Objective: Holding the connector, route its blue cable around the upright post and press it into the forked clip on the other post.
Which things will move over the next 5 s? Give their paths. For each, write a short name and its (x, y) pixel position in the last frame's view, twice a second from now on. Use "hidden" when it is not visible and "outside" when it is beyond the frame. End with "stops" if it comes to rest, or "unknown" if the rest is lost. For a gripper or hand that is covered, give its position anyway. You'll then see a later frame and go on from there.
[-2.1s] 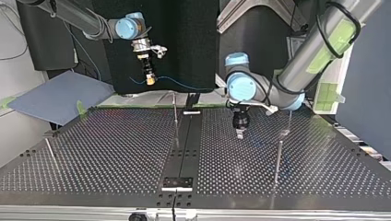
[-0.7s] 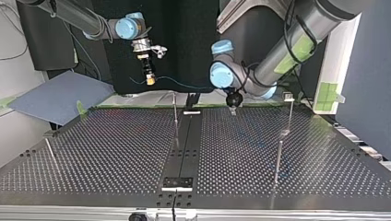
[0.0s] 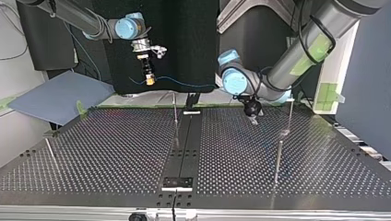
blue cable with connector: (230, 103) (231, 103) (231, 103) (231, 103) (230, 103) (227, 103) (224, 103) (220, 103) (217, 103) (221, 103) (222, 103)
robot's left gripper: (257, 119) (257, 120) (255, 115) (249, 110) (241, 101) (235, 99) (231, 98) (220, 100) (218, 96) (223, 101) (228, 99)

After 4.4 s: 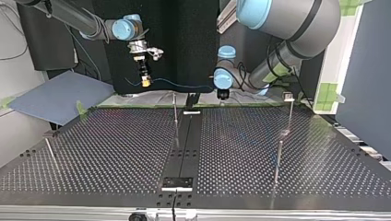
robot's left gripper: (222, 101) (227, 100) (229, 97) (219, 94) (208, 90) (203, 88) (199, 91) (196, 91) (193, 92) stops

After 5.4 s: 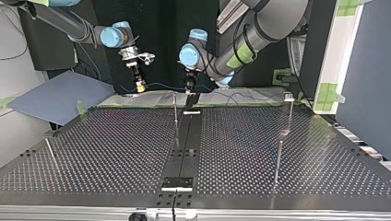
blue cable with connector: (227, 101) (227, 101) (227, 101) (227, 101) (228, 102) (229, 103) (230, 104) (228, 105) (227, 107) (226, 109) (225, 109)
robot's left gripper: (187, 93) (188, 91) (186, 90) (187, 91) (188, 94) (189, 98) (189, 102) (188, 101) (189, 105) (192, 109) (195, 112)
robot's right gripper: (142, 88) (137, 89) (134, 87) (133, 88) (134, 90) (133, 91) (131, 93) (128, 94) (125, 97) (119, 100) (115, 101)

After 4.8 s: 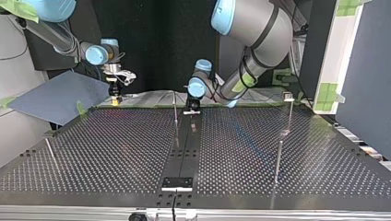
robot's left gripper: (192, 111) (196, 112) (194, 105) (188, 100) (188, 96) (183, 92) (182, 93) (179, 91) (180, 90) (181, 89) (185, 92)

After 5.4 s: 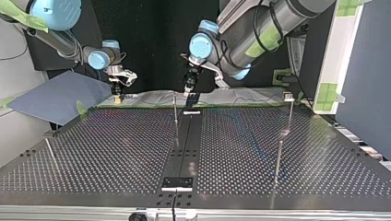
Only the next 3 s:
robot's left gripper: (186, 91) (190, 85) (193, 80) (199, 72) (204, 63) (211, 55) (216, 44)

